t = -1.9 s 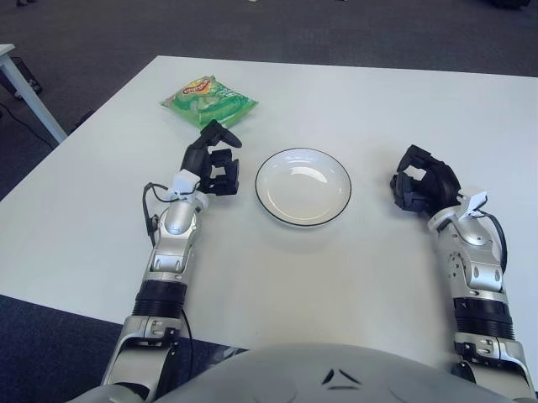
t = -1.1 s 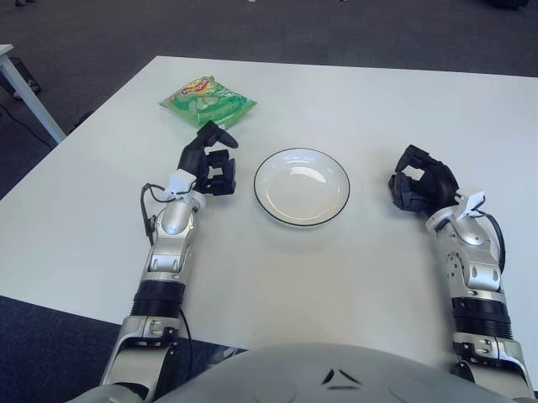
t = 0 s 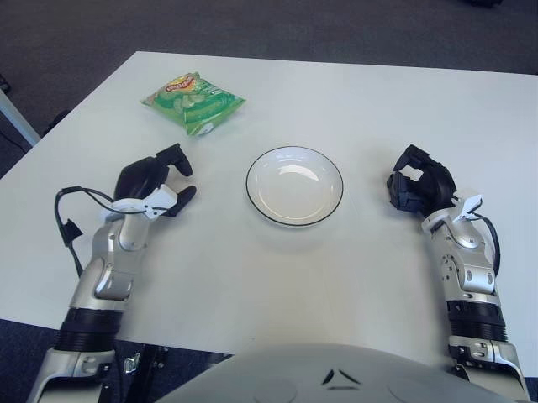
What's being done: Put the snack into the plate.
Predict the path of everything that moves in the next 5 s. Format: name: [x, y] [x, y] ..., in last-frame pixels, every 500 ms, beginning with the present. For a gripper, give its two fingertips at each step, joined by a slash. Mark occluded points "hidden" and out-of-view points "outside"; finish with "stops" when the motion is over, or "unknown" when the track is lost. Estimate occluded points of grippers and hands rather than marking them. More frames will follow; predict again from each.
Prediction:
green bag of chips: [193, 103] [193, 103] [191, 103] [189, 103] [188, 103] [188, 103] [188, 103] [187, 103] [189, 103] [198, 108] [207, 117]
left gripper: [194, 188]/[189, 174] [169, 156]/[161, 138] [169, 140]/[162, 117] [170, 123]/[164, 97] [174, 121]/[177, 83] [184, 123]/[188, 79] [188, 122]/[187, 82] [193, 124]/[188, 90] [196, 124]/[192, 96] [199, 132]/[204, 103] [201, 159]/[215, 126]

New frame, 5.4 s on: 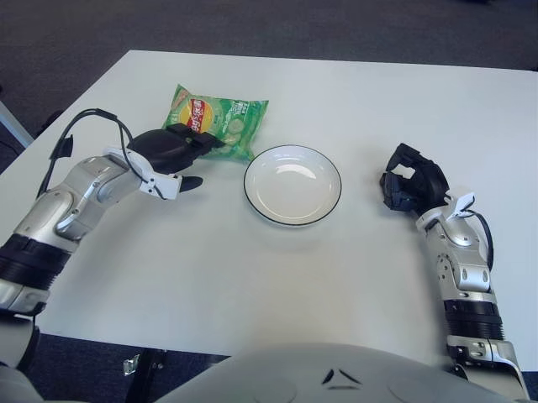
left gripper: [202, 181]/[224, 144] [205, 212]/[230, 165] [210, 193]/[228, 137] [224, 168]/[228, 105] [220, 160]/[221, 95] [216, 154]/[216, 88] [215, 155]/[221, 94] [217, 155]/[228, 100] [223, 155]/[235, 103] [228, 155]/[239, 106] [223, 149]/[232, 106]

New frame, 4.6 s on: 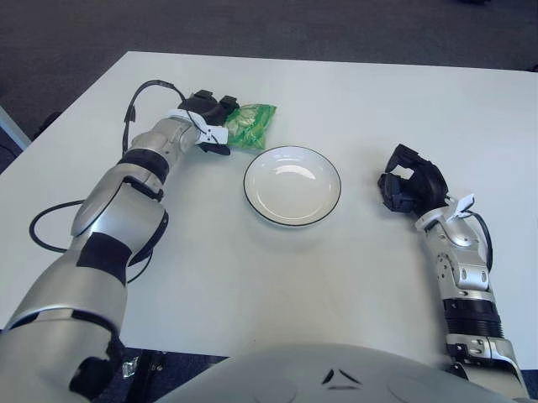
green bag of chips: [222, 123] [215, 122] [209, 120] [211, 110] [236, 92] [257, 96] [277, 110] [292, 127] [295, 149] [297, 171] [296, 181]
left gripper: [230, 153]/[238, 107] [221, 147]/[230, 105] [213, 141]/[223, 103] [214, 124]/[228, 89] [232, 106]/[250, 69] [246, 110]/[271, 73] [259, 126]/[291, 89] [269, 142]/[307, 107] [273, 159]/[313, 130] [278, 177]/[318, 153] [279, 185]/[317, 165]

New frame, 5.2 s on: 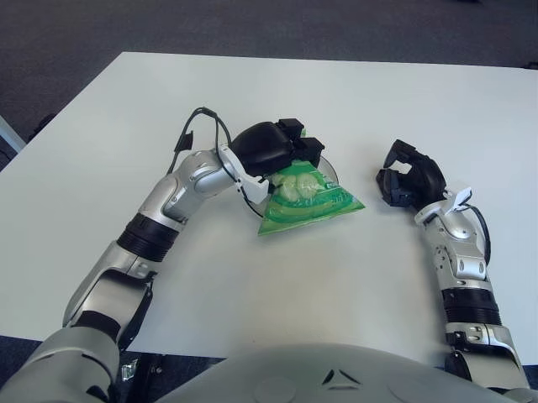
green bag of chips: [294, 181] [289, 185] [289, 188] stops
left gripper: [278, 186]/[316, 166] [273, 191]/[314, 171] [271, 198]/[312, 173] [264, 210]/[313, 177] [259, 218]/[320, 179] [262, 220]/[332, 169] [262, 218]/[339, 159] [252, 205]/[328, 142] [243, 192]/[318, 124] [237, 181]/[307, 104] [235, 170]/[296, 82]

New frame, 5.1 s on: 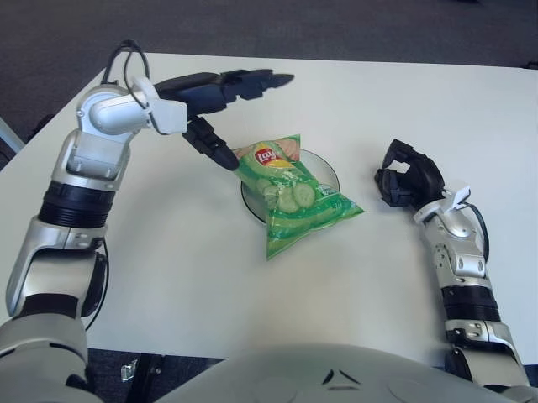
left gripper: [235, 168]/[293, 77] [239, 149]/[242, 62] [214, 138]/[205, 89] [195, 132]/[180, 109] [193, 153]/[180, 125] [197, 168]/[190, 142] [211, 173]/[211, 151] [217, 162]/[219, 152] [216, 148]/[222, 147] [217, 150]/[224, 146] [218, 152]/[224, 147]
right gripper: [382, 171]/[383, 167] [385, 171]/[386, 167] [387, 172]/[387, 168] [390, 172]/[390, 169] [391, 173]/[391, 169] [391, 172]/[391, 169] [397, 170]/[397, 167] [410, 165]/[410, 162] [410, 163]/[411, 160] [409, 161]/[414, 159] [409, 158]/[418, 158]

